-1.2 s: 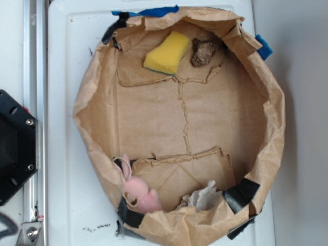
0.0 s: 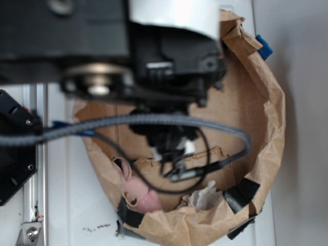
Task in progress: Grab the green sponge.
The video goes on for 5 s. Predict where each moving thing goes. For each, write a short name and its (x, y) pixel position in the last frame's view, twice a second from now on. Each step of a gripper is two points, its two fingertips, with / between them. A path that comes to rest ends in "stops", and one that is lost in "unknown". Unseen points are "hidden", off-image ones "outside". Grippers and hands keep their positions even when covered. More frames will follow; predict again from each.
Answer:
robot's right gripper: (159, 77)/(174, 146) (176, 72)/(192, 128) (175, 52)/(188, 101) (183, 68)/(194, 117) (196, 73)/(206, 124) (197, 72)/(206, 121) (194, 73)/(203, 120) (180, 61)/(191, 108) (173, 46)/(186, 93) (168, 42)/(182, 88) (174, 47)/(186, 93)

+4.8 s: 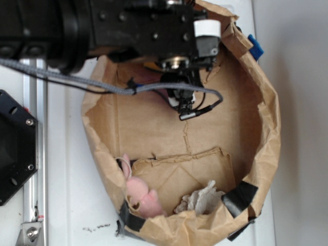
robot's right gripper: (173, 47)/(185, 93) (174, 47)/(186, 93) (173, 46)/(185, 92) (168, 44)/(181, 88) (178, 40)/(191, 83) (179, 37)/(192, 79) (170, 40)/(183, 82) (170, 39)/(183, 81) (170, 46)/(183, 81) (167, 54)/(176, 79) (172, 58)/(179, 77)

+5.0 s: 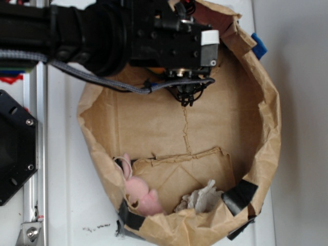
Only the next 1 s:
yellow and green sponge: (170, 56) (200, 77) (206, 93)
robot's right gripper: (172, 58)/(179, 77) (217, 84)/(219, 100) (223, 110)/(223, 126)

